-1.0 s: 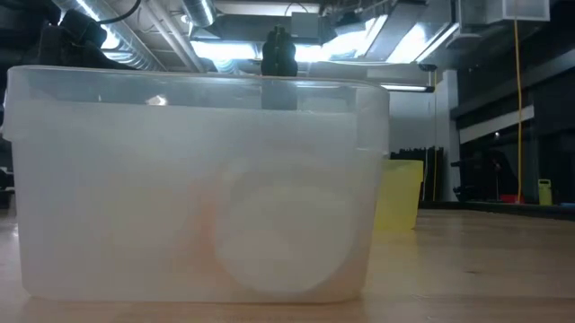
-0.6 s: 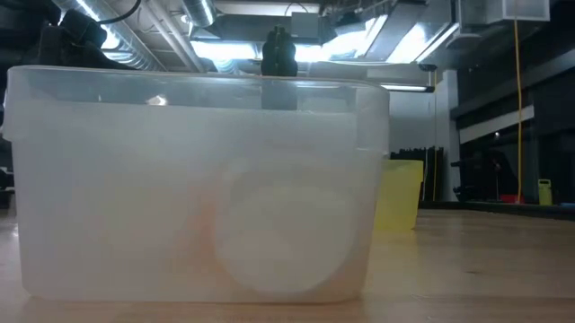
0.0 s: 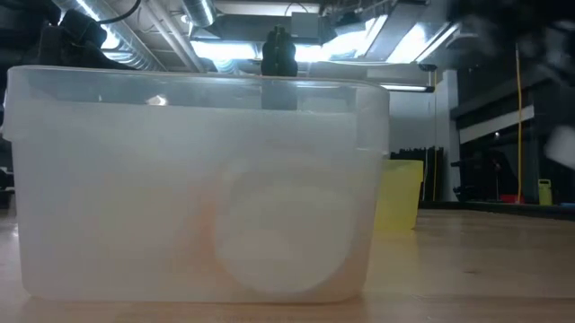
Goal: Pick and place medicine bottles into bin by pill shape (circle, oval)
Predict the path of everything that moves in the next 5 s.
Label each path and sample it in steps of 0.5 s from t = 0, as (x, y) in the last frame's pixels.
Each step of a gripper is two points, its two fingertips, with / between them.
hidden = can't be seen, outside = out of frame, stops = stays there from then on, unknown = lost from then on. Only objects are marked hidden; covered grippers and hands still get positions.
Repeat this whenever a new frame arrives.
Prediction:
white medicine bottle: (570, 149) (422, 95) (376, 102) hidden hidden hidden hidden hidden hidden hidden hidden
right gripper: (542, 144)/(564, 132) (395, 92)/(415, 86) (348, 105)/(368, 99) (346, 97)/(363, 95) (361, 71)/(368, 71) (383, 71)/(390, 72) (424, 93)/(430, 95) (454, 88)/(461, 91) (489, 90)/(496, 92) stops

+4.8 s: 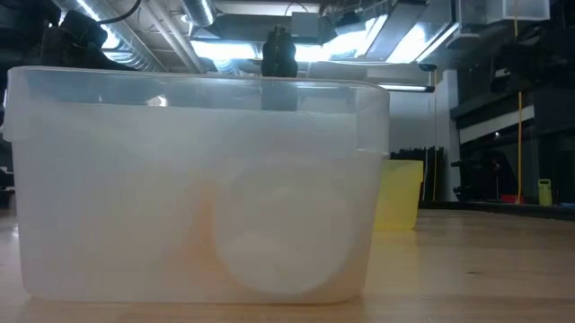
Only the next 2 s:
right gripper: (491, 87)/(499, 89) (491, 87)/(499, 89) (477, 88)/(484, 90) (462, 91)/(469, 94) (459, 92)/(466, 94)

